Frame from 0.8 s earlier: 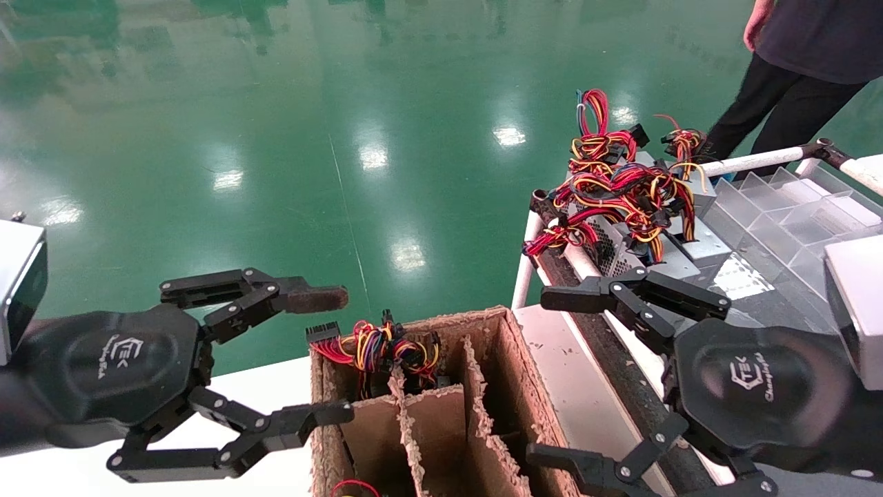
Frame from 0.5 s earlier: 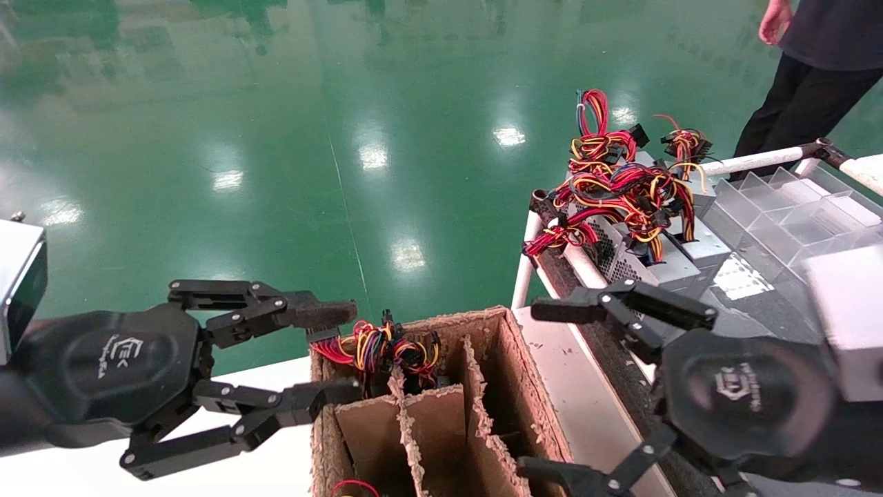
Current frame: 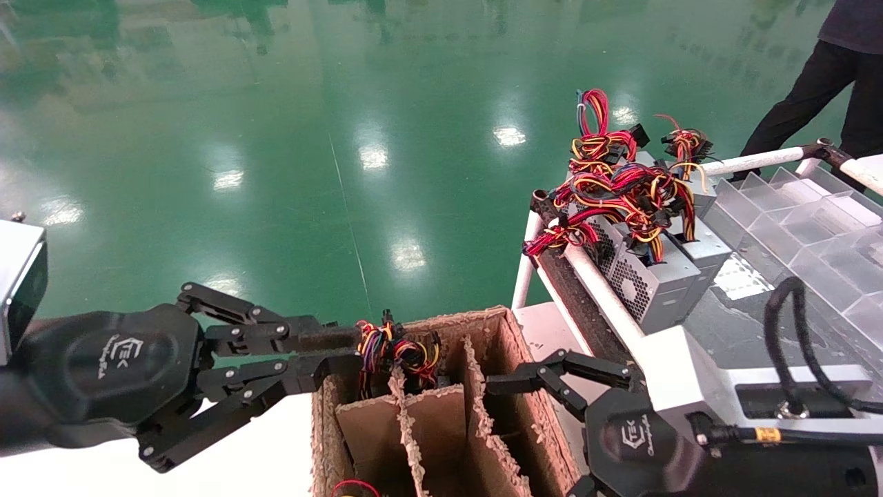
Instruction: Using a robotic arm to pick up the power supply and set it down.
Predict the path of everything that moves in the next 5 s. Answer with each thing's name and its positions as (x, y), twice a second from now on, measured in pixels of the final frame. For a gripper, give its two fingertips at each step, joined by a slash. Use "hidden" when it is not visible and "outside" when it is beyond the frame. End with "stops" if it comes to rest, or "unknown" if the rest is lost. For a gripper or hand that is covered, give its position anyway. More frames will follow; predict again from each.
grey power supply with coloured cables: (375, 494) (375, 494) (375, 494) (375, 494) (375, 494) (375, 494) (376, 494) (379, 493) (390, 476) (407, 370) (570, 299)
robot's left gripper: (362, 365)/(361, 332) (363, 352)/(362, 344) (362, 358)/(362, 338) (356, 387)/(356, 314) (341, 419)/(342, 292) (332, 433)/(335, 284) stops
robot's right gripper: outside/(490, 399) outside/(459, 436) outside/(396, 490) outside/(369, 495) outside outside outside outside (345, 434)/(347, 424) (405, 284)/(408, 274) (565, 117)/(570, 109)

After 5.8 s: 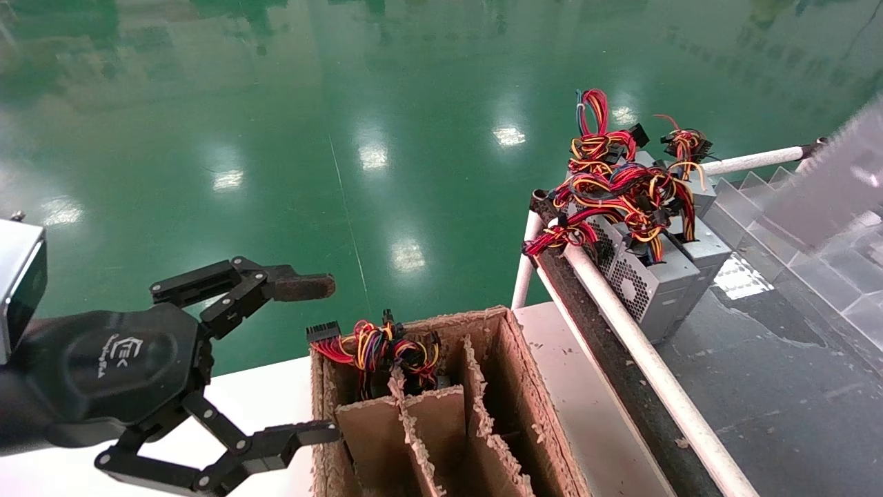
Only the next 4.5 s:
grey power supply with coloured cables: (832, 186) (793, 230) (758, 263) (737, 249) (722, 238) (714, 240) (717, 237) (725, 240) (724, 258) (724, 258)
robot's right gripper: outside (865, 161)/(872, 156) (777, 171)/(782, 166) (729, 159)/(734, 154) (696, 161)/(700, 157) (696, 169)/(705, 161) (715, 155)/(740, 135) (721, 169)/(763, 137) (743, 182)/(794, 148) (796, 103)/(852, 71)

